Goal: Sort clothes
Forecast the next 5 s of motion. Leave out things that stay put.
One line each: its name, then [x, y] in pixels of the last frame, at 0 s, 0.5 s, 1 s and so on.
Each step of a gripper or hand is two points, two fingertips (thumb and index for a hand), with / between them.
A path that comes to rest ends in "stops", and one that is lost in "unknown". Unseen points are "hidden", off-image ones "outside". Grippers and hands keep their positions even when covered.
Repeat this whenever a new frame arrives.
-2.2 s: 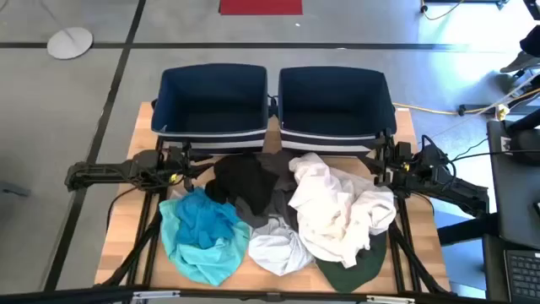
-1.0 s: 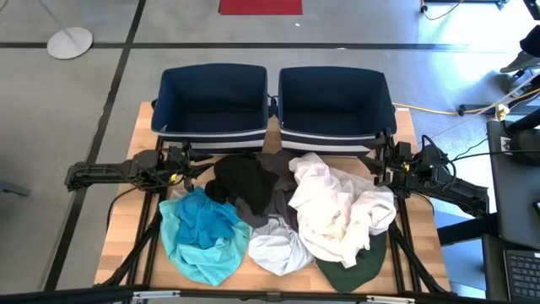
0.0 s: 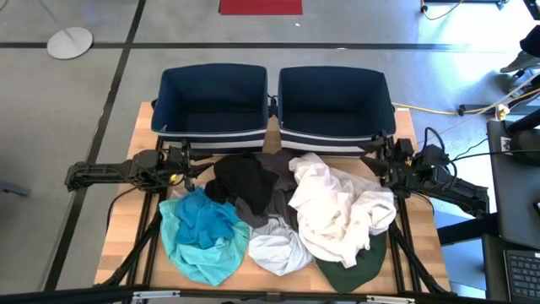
robot's right gripper: [360, 158]/[358, 146] [365, 156]/[361, 144] [340, 151]/[339, 139] [328, 172]/[328, 159] [319, 185]/[320, 172] [321, 187]/[326, 168] [322, 190]/[326, 170] [317, 192]/[323, 173] [318, 197]/[324, 177] [318, 200]/[322, 181] [319, 198]/[321, 187]

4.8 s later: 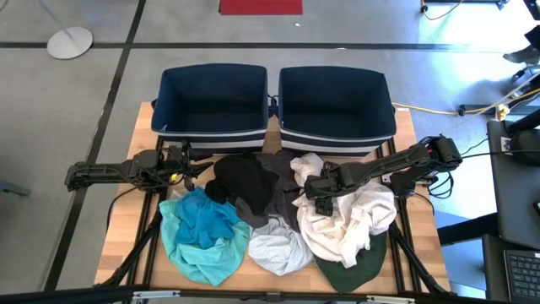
white shirt: [341, 210] [341, 210] [342, 210] [345, 206] [345, 185] [341, 147] [335, 136] [332, 145] [332, 152] [333, 159] [333, 161]
robot's right gripper: [318, 201]/[321, 184] [321, 197]/[321, 196] [320, 190]/[320, 189] [323, 165]/[323, 164] [335, 117]/[336, 116] [357, 52]/[358, 51] [340, 56]/[340, 55] [326, 79]/[330, 75] [339, 105]/[350, 93] [355, 140]/[366, 129] [359, 174]/[370, 163]

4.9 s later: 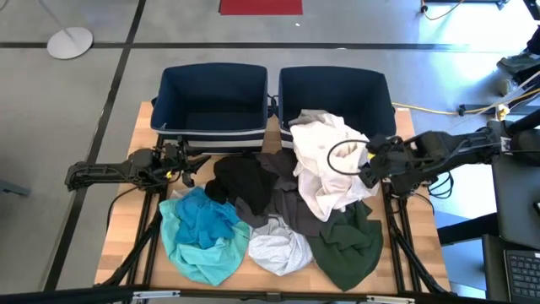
white shirt: [333, 161] [332, 161] [329, 161] [326, 160] [323, 160] [326, 150] [342, 108] [332, 95] [325, 101] [323, 104] [323, 106]
operator's hand: outside outside outside outside outside outside outside [400, 302]/[407, 295] [381, 301]/[386, 291] outside outside
robot's right gripper: [359, 170]/[370, 159] [363, 186]/[374, 176] [343, 177]/[353, 166] [337, 168]/[340, 164] [330, 161]/[330, 161] [334, 124]/[334, 124] [367, 49]/[368, 49] [347, 43]/[348, 42] [331, 77]/[334, 74] [336, 93]/[349, 82] [325, 141]/[334, 127]

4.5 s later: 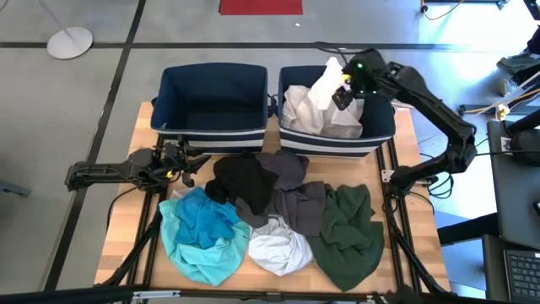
black garment: [241, 182] [241, 182] [241, 182] [241, 182] [241, 181] [240, 181] [238, 180] [236, 178] [237, 158] [262, 108] [256, 84]
robot's left gripper: [210, 149]/[211, 155] [210, 149]/[211, 155] [211, 150]/[212, 156] [215, 163]/[215, 169] stops
robot's right gripper: [336, 93]/[349, 82] [325, 141]/[334, 127] [309, 185]/[314, 167] [292, 207]/[296, 190] [269, 207]/[269, 188] [261, 199]/[260, 181] [259, 186]/[260, 178] [256, 169]/[256, 167] [250, 131]/[250, 130] [269, 41]/[269, 40] [249, 19]/[250, 18]

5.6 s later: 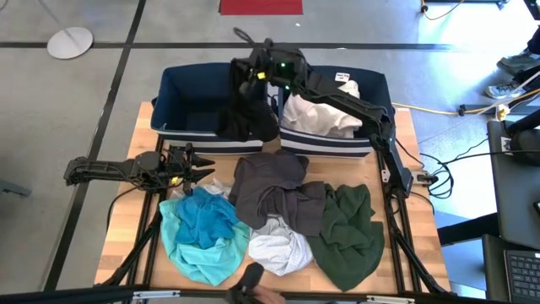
black garment: [246, 108] [250, 118] [250, 120] [250, 123] [250, 125] [247, 122] [242, 115] [241, 119] stops
robot's right gripper: [234, 61]/[234, 60] [238, 88]/[241, 84] [245, 102]/[252, 86] [270, 146]/[273, 128] [266, 134]/[267, 123] [257, 118]/[257, 117] [237, 93]/[239, 88] [247, 124]/[253, 106] [285, 190]/[288, 172] [289, 198]/[291, 182] [269, 205]/[270, 189]

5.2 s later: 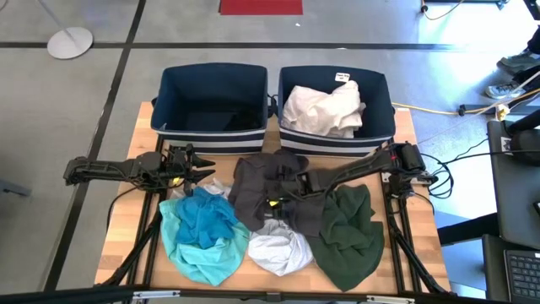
dark gray garment: [276, 192] [275, 191] [274, 188] [263, 174] [241, 155] [212, 106] [213, 109] [214, 112] stops
robot's right gripper: [268, 201]/[270, 186] [271, 191]/[272, 188] [269, 184]/[269, 182] [262, 158]/[263, 156] [246, 132]/[246, 129] [223, 80]/[224, 76] [223, 73]/[224, 71] [225, 92]/[228, 87] [225, 98]/[235, 85] [256, 153]/[261, 136] [285, 203]/[292, 186]

